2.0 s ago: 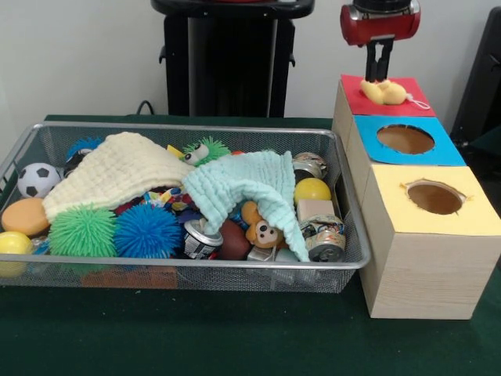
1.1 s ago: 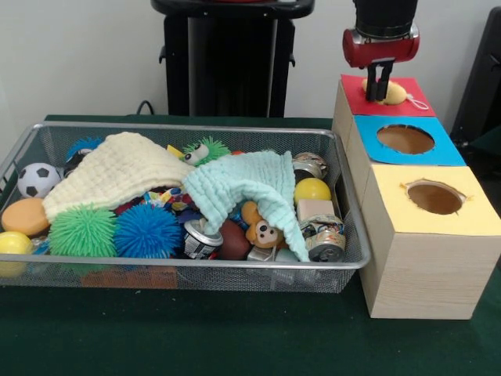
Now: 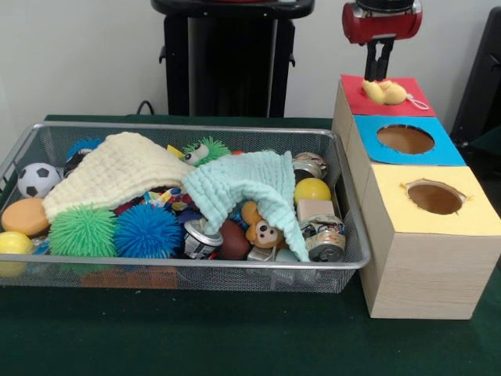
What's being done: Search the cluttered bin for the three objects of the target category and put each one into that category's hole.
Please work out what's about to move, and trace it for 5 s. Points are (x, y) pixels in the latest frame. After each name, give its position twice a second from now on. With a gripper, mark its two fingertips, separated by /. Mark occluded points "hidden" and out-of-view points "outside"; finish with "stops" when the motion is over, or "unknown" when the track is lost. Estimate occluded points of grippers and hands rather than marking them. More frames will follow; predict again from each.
gripper: (371, 80)/(371, 80) (360, 74)/(360, 74) (354, 79)/(354, 79) (360, 88)/(360, 88) (362, 88)/(362, 88) (359, 76)/(359, 76) (369, 77)/(369, 77) (373, 78)/(373, 78) (373, 78)/(373, 78) (372, 79)/(372, 79) (370, 74)/(370, 74)

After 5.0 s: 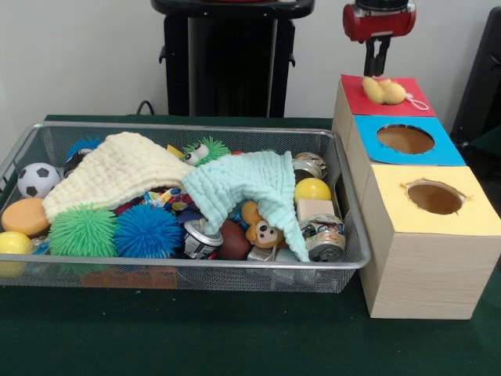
gripper: (370, 75)/(370, 75) (370, 60)/(370, 60) (371, 59)/(371, 59) (376, 83)/(376, 83) (377, 108)/(377, 108) (375, 104)/(375, 104) (376, 84)/(376, 84) (371, 83)/(371, 83) (362, 101)/(362, 101) (336, 121)/(336, 121) (324, 149)/(324, 149)

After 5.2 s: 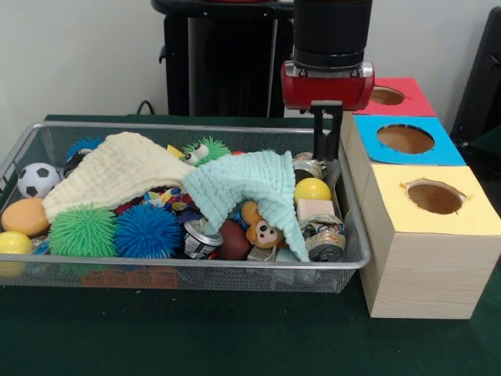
gripper: (320, 159)/(320, 159) (286, 175)/(286, 175) (253, 181)/(249, 181) (269, 186)/(238, 185) (278, 190)/(247, 189) (287, 197)/(256, 197) (286, 202)/(256, 201) (285, 203)/(254, 203) (276, 206)/(244, 205) (271, 216)/(237, 215) (271, 218)/(237, 217)

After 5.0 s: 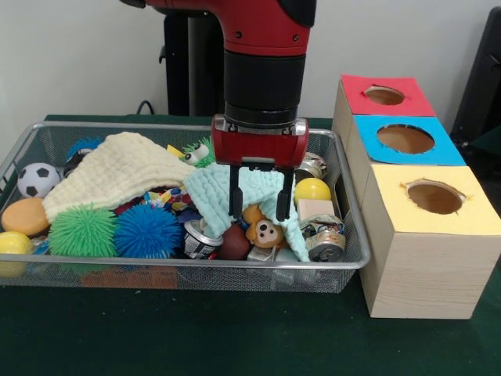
mint green cloth: (248, 193) (248, 193) (248, 193) (248, 193) (248, 193) (248, 193) (248, 193) (249, 193) (249, 193) (255, 187) (258, 183)
gripper: (271, 218)/(237, 217) (272, 216)/(237, 215) (274, 205)/(240, 204) (286, 198)/(253, 197) (317, 234)/(286, 234) (333, 248)/(303, 250) (306, 242)/(274, 242) (259, 231)/(226, 229) (263, 210)/(232, 208) (271, 191)/(242, 190) (277, 178)/(248, 178)

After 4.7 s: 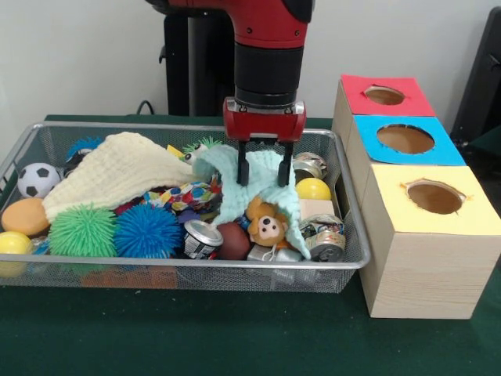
gripper: (273, 184)/(244, 183) (281, 179)/(252, 179) (285, 179)/(263, 179) (279, 181)/(279, 181) (284, 177)/(284, 177) (273, 148)/(273, 148) (277, 147)/(277, 147) (285, 147)/(285, 147) (298, 146)/(281, 147) (305, 143)/(275, 146) (303, 137)/(274, 140)

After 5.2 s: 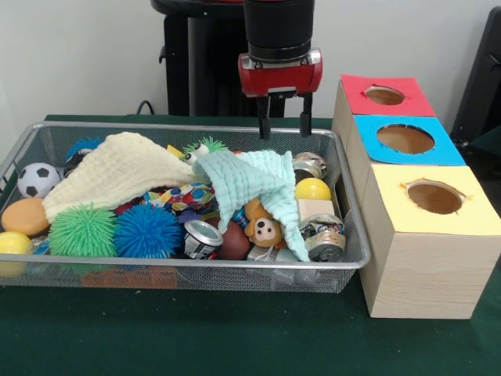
mint green cloth: (256, 188) (256, 188) (256, 188) (256, 188) (256, 188) (256, 188) (256, 188) (255, 189) (255, 194) (253, 205) (255, 210)
brown plush bear: (262, 223) (262, 223) (262, 223) (262, 223) (262, 223) (262, 223) (262, 223) (262, 223) (262, 226) (264, 236) (263, 238)
gripper: (296, 136)/(267, 139) (280, 141)/(251, 143) (290, 152)/(262, 155) (312, 186)/(286, 190) (297, 190)/(297, 190) (294, 190)/(294, 190) (294, 189)/(267, 193) (285, 189)/(257, 192) (288, 207)/(260, 210) (284, 224)/(266, 225) (277, 232)/(277, 232)

